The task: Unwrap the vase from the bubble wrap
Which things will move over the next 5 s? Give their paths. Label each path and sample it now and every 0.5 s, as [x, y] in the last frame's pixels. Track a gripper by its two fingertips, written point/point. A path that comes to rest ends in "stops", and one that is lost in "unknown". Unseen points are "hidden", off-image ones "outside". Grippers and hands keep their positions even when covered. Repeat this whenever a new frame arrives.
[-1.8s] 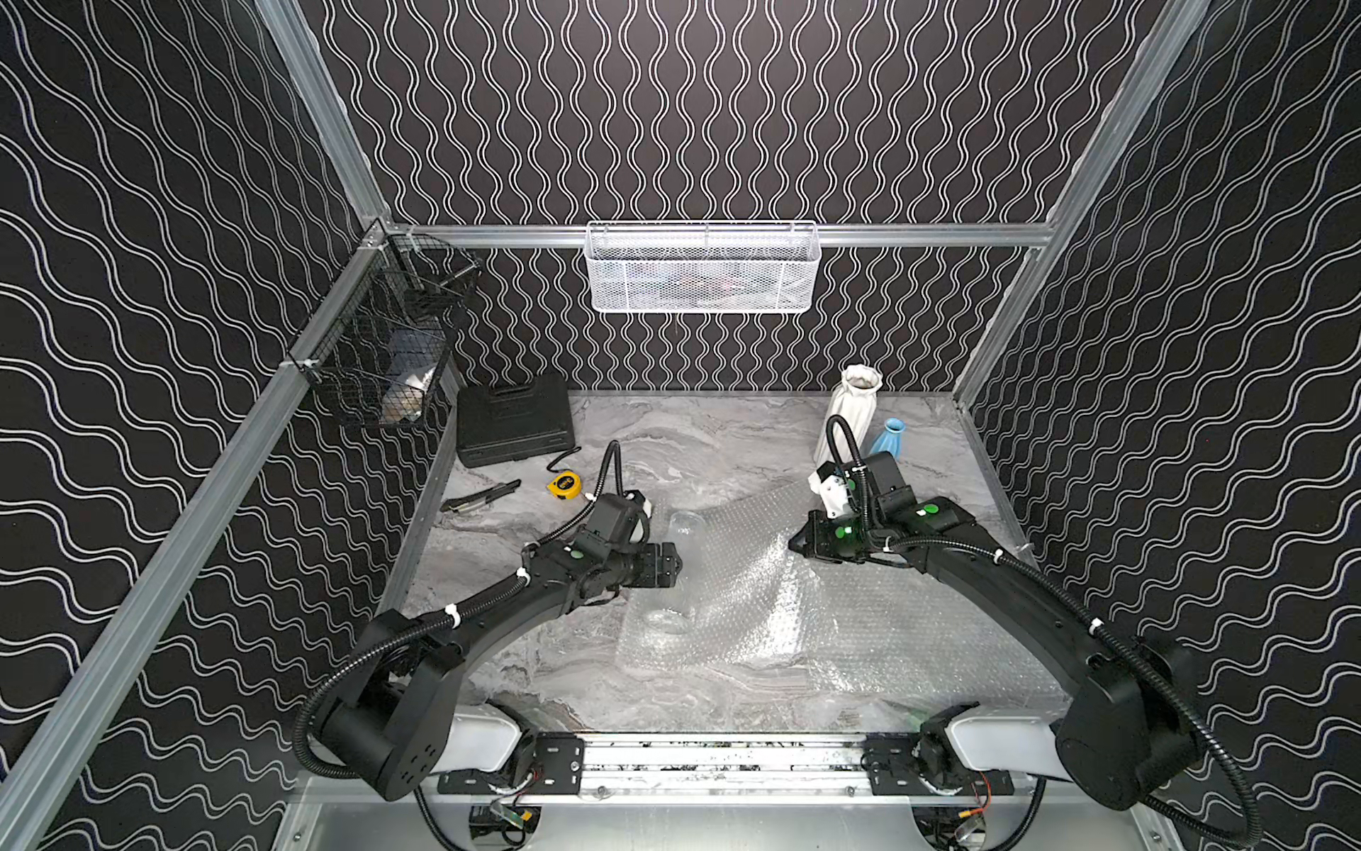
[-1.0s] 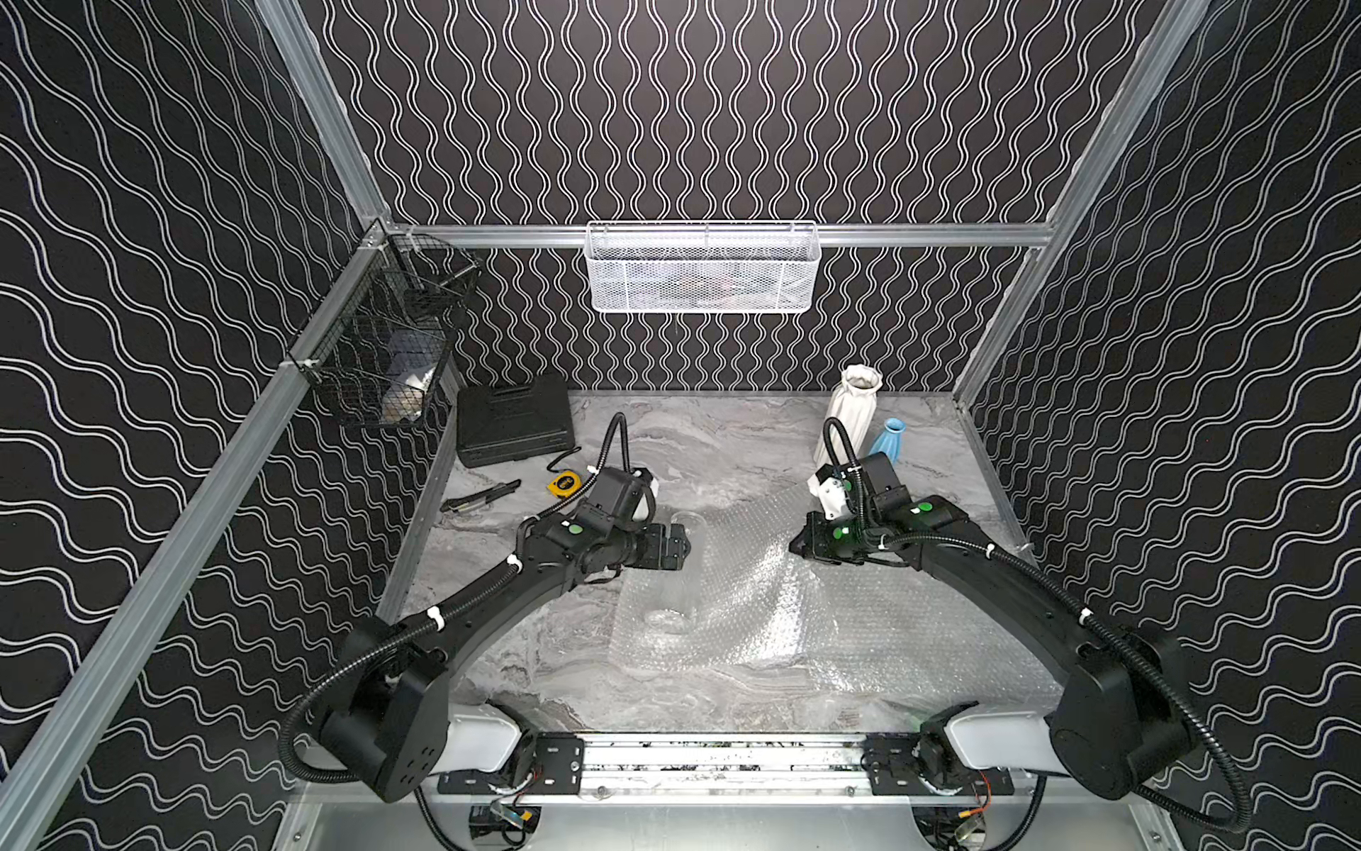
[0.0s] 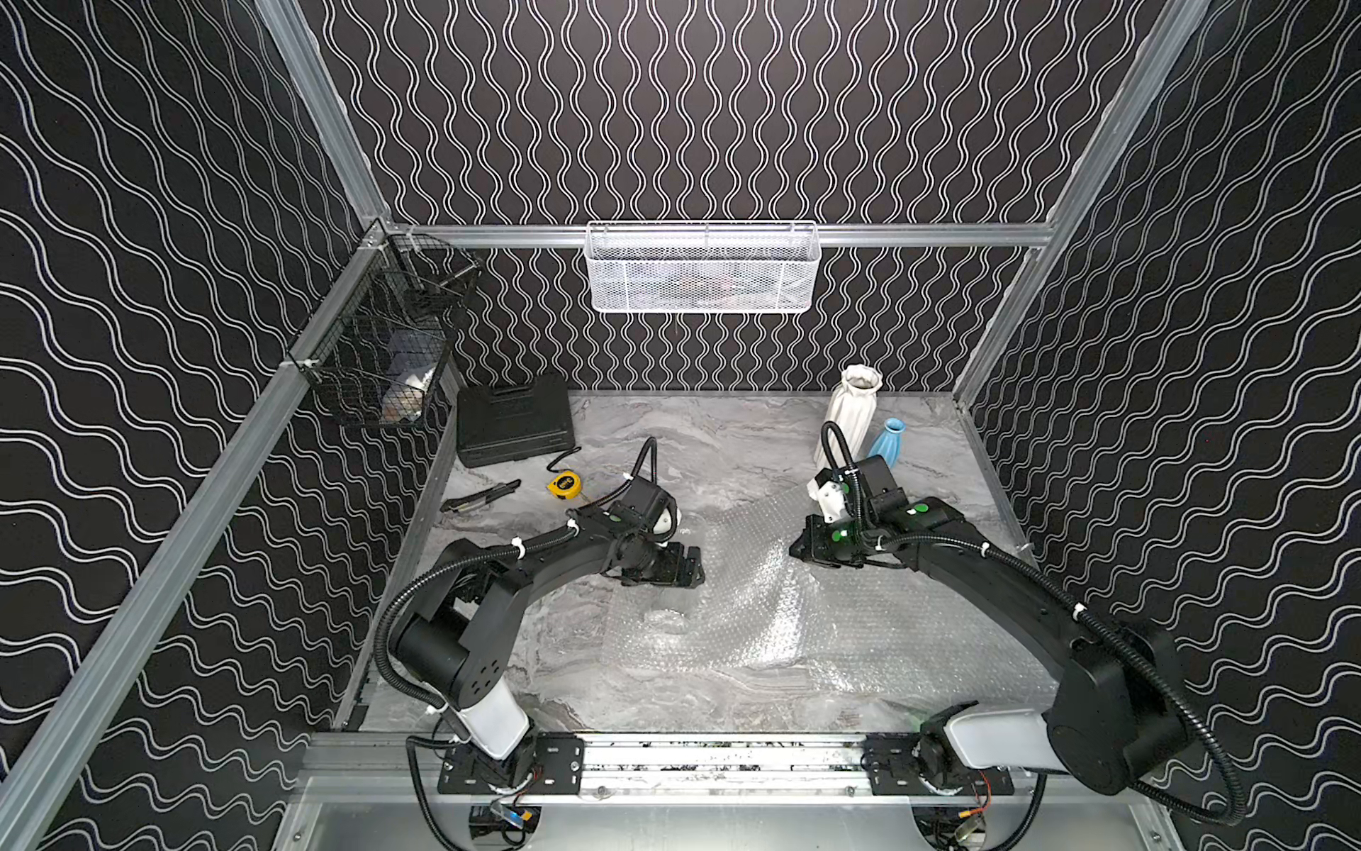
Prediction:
clear glass vase: [674, 570] [675, 567] [676, 563] [689, 555] [712, 551] [733, 555] [745, 560] [747, 559] [750, 552] [757, 537] [757, 523]
robot's left gripper: [659, 578]/[704, 579] [667, 584]/[705, 586] [662, 573]/[702, 577] [676, 556]/[714, 564] [707, 553]/[740, 568] [731, 562]/[760, 583] [744, 563]/[771, 588] [745, 563]/[772, 588] [742, 559]/[775, 590] [715, 548]/[756, 580] [669, 528]/[718, 560]
robot's right gripper: [791, 552]/[792, 552] [793, 551]/[793, 552] [797, 544]/[825, 549] [799, 540]/[833, 548] [757, 537]/[780, 544] [748, 530]/[762, 534] [744, 533]/[756, 537] [747, 531]/[758, 533] [750, 526]/[766, 529] [759, 510]/[781, 513] [760, 489]/[787, 489]

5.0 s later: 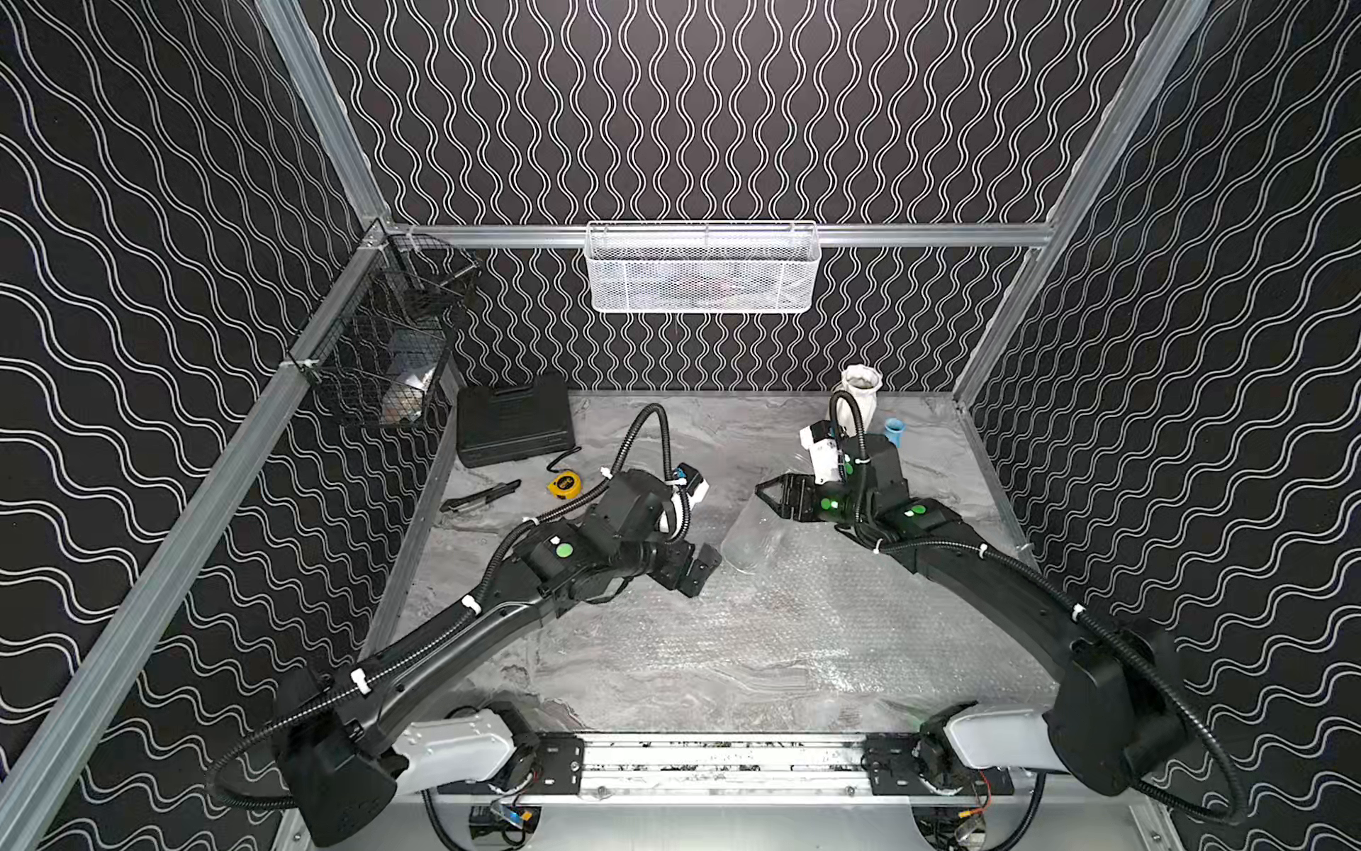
clear glass vase: [757, 523] [768, 488] [778, 452] [783, 436] stops
robot's left gripper: [669, 528]/[718, 560] [634, 534]/[685, 563] [629, 533]/[679, 561] [627, 533]/[677, 559] [626, 533]/[677, 559] [626, 534]/[677, 559] [626, 533]/[676, 559] [623, 533]/[674, 556] [597, 522]/[653, 531] [558, 510]/[616, 506] [544, 504]/[599, 503]
robot's right gripper: [760, 489]/[787, 489] [758, 453]/[787, 451] [768, 426]/[799, 425] [771, 415]/[802, 414] [772, 410]/[804, 409] [772, 411]/[804, 410] [772, 411]/[809, 411] [781, 403]/[827, 404] [815, 438]/[865, 440] [858, 474]/[913, 482] [891, 493]/[947, 507]

